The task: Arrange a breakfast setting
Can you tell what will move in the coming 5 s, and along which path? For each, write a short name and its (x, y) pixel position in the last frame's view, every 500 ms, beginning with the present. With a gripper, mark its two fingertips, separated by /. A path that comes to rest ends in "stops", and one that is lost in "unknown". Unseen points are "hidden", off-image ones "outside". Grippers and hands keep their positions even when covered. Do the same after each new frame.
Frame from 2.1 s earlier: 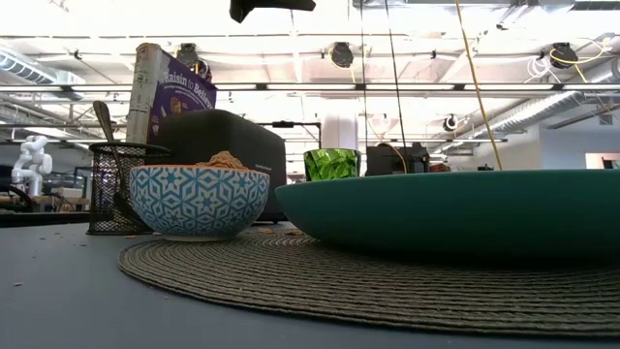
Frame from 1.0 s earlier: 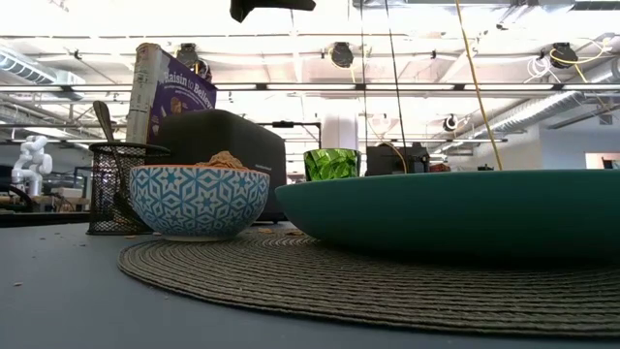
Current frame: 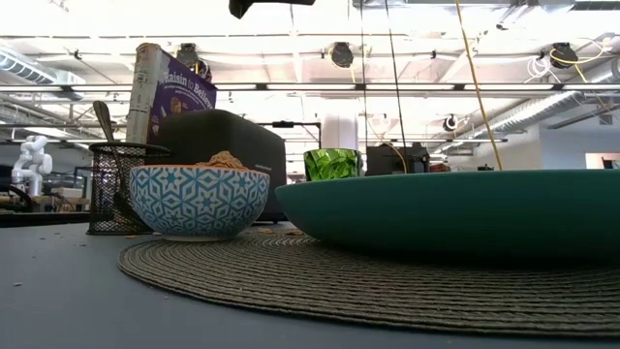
robot's left gripper: (315, 1)/outside (315, 1)/outside (315, 1)/outside (315, 1)/outside (315, 1)/outside (315, 1)/outside (315, 1)/outside (316, 1)/outside outside outside outside

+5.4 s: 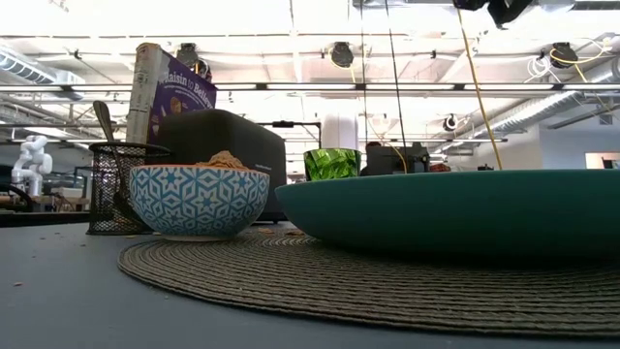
robot's right gripper: outside outside outside outside outside outside outside outside outside outside/(463, 10) outside

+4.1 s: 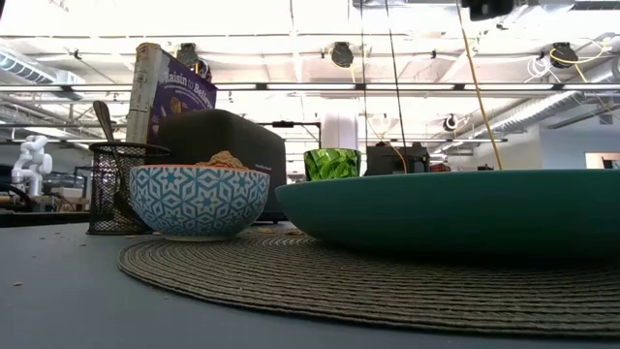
slice of toast: hidden hidden (400, 6) (398, 15) (400, 15) (401, 15) (416, 12) (427, 30) (431, 78) (435, 125) (437, 161)
robot's left gripper: outside outside (384, 13)/outside (383, 19)/outside (386, 18)/outside (386, 17)/outside (382, 25)/outside (376, 41)/outside (375, 42)/outside (376, 41)/outside (374, 47)/(403, 4)
robot's right gripper: outside outside/(459, 8) outside outside/(401, 6) outside/(388, 4) outside/(390, 3) outside/(394, 8) outside/(424, 23) (426, 69)/(419, 84) (442, 128)/(438, 141) (431, 148)/(429, 159)

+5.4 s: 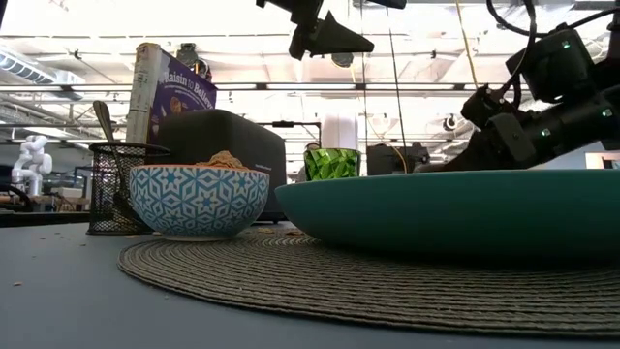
robot's left gripper: (373, 47)/(403, 4) (373, 47)/(403, 4) (373, 47)/(403, 4) (373, 47)/(403, 4) (373, 47)/(403, 4) (373, 47)/(403, 4) (374, 45)/(404, 0) (305, 57)/(334, 8) (125, 85)/(159, 55) (87, 91)/(128, 92) (76, 135)/(124, 143)
robot's right gripper: (432, 176)/(430, 183) (435, 191)/(433, 194) (436, 192)/(433, 194) (440, 196)/(435, 198) (439, 195)/(434, 197) (434, 180)/(430, 185) (427, 134)/(423, 149) (427, 97)/(423, 119) stops

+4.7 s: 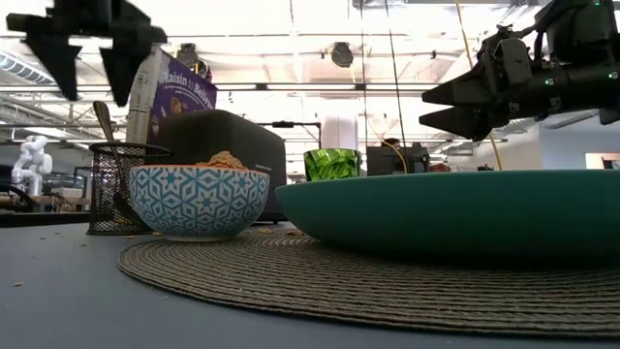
black mesh utensil holder: (128, 189) (128, 189) (128, 189) (127, 189) (121, 188) (118, 188) (118, 188) (118, 188) (118, 188) (118, 188) (107, 187)
robot's left gripper: (75, 103)/(122, 110) (83, 141)/(131, 148) (97, 150)/(132, 153) (106, 151)/(123, 153) (109, 151)/(121, 152) (115, 153)/(127, 153) (115, 153)/(127, 153) (116, 152)/(128, 153) (124, 149)/(135, 149) (127, 148)/(139, 148) (134, 148)/(135, 148)

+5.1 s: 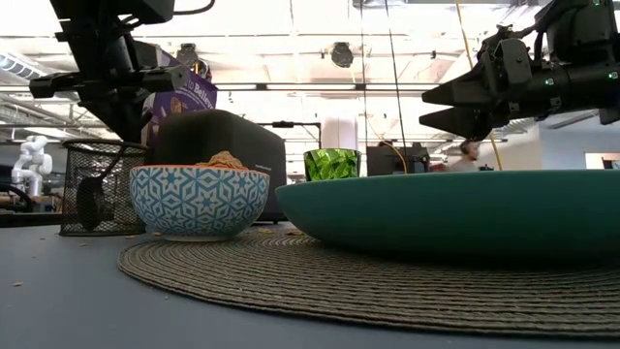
metal spoon: (108, 171) (114, 151) (179, 98) (243, 45) hidden hidden hidden hidden hidden hidden hidden
robot's left gripper: (134, 148)/(135, 148) (147, 128)/(148, 128) (191, 65)/(192, 65) (239, 6)/(240, 6) outside outside outside outside outside outside outside
robot's right gripper: (427, 95)/(423, 117) (427, 93)/(423, 116) (426, 76)/(421, 103) (426, 61)/(421, 96) (408, 16)/(397, 63) outside/(369, 11) outside outside outside/(362, 11) outside/(367, 2) outside

